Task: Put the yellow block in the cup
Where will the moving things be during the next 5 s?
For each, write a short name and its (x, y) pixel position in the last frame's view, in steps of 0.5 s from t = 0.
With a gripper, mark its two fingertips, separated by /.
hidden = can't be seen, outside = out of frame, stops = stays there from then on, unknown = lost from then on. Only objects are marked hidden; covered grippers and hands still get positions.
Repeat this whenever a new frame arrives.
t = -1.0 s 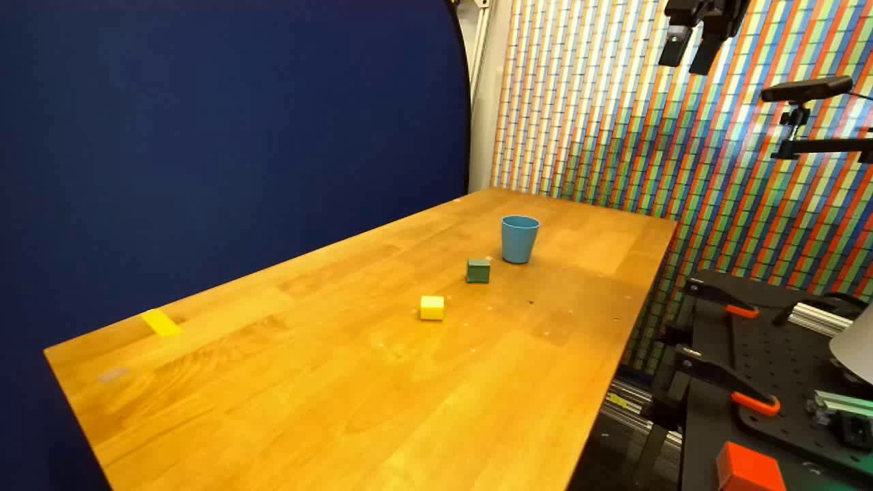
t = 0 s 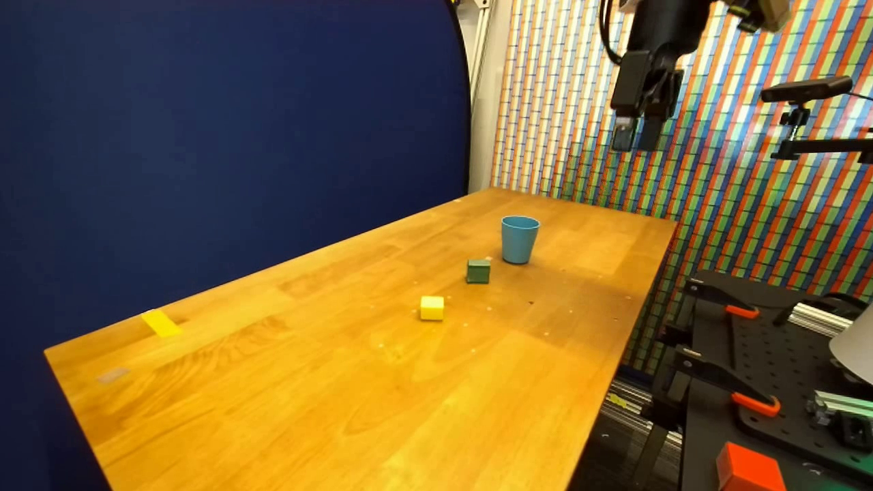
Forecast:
yellow block: (432, 308) (432, 308) (432, 308) hidden (432, 308) (432, 308) (433, 309) (434, 309) (448, 270) (492, 206) (527, 196)
gripper: (644, 151)/(621, 152) (585, 235)/(570, 249) (496, 296)/(479, 320) (444, 317)/(427, 345) (429, 312)/(410, 340) (431, 300)/(408, 326) (445, 297)/(417, 322) (443, 303)/(428, 320) (449, 286)/(439, 297) (493, 191)/(481, 198) (543, 199)/(531, 206)

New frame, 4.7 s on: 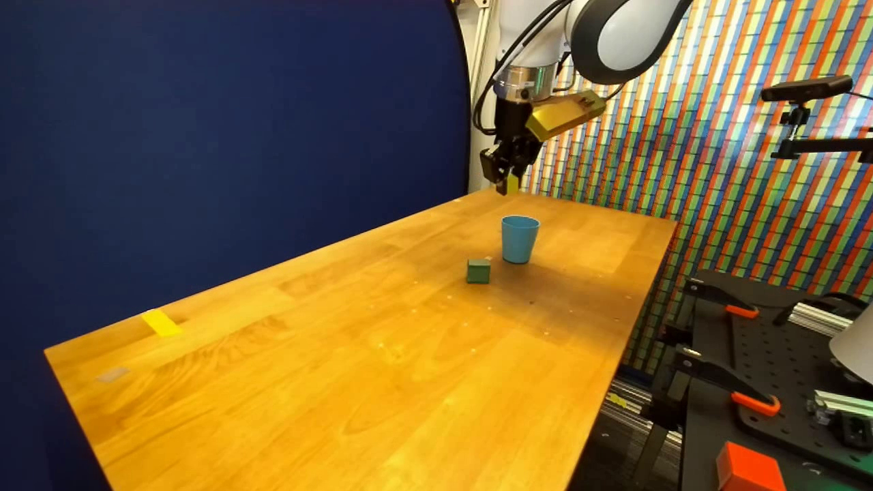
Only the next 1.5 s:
yellow block: (509, 184) (535, 202) (538, 215) hidden
gripper: (513, 186)/(501, 193) (549, 205)/(536, 212) (543, 222)/(531, 228) (533, 220)/(520, 227)

